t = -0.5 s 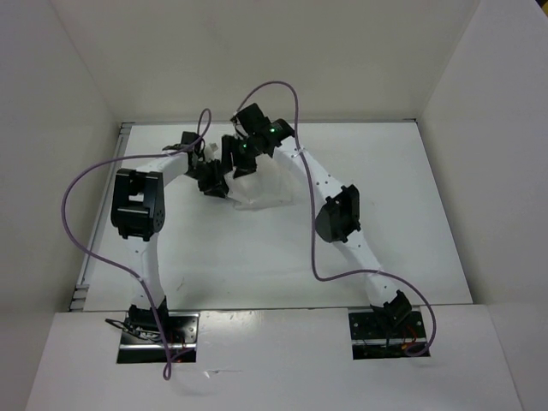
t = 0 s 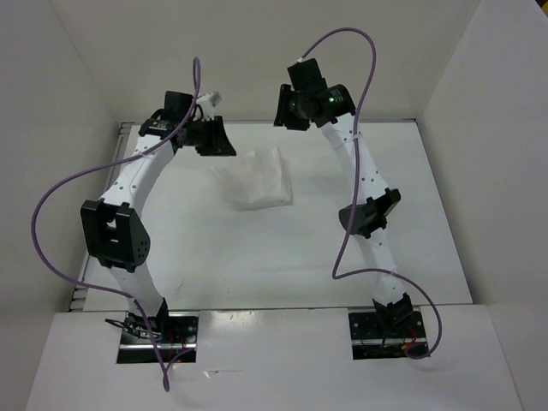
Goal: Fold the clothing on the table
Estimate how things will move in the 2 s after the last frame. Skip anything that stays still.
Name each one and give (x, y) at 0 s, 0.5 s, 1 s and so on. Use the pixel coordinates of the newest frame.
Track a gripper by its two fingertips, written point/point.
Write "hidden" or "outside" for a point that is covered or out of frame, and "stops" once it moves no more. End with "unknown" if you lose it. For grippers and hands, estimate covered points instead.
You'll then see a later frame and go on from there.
robot's left gripper: (230, 154)/(235, 153) (234, 212)/(238, 211) (227, 168)/(235, 166) (216, 224)/(224, 221) (217, 217)/(224, 214)
robot's right gripper: (274, 125)/(285, 127) (294, 152)/(307, 153) (315, 162)/(333, 163) (329, 207)/(342, 211) (330, 206)/(344, 213)

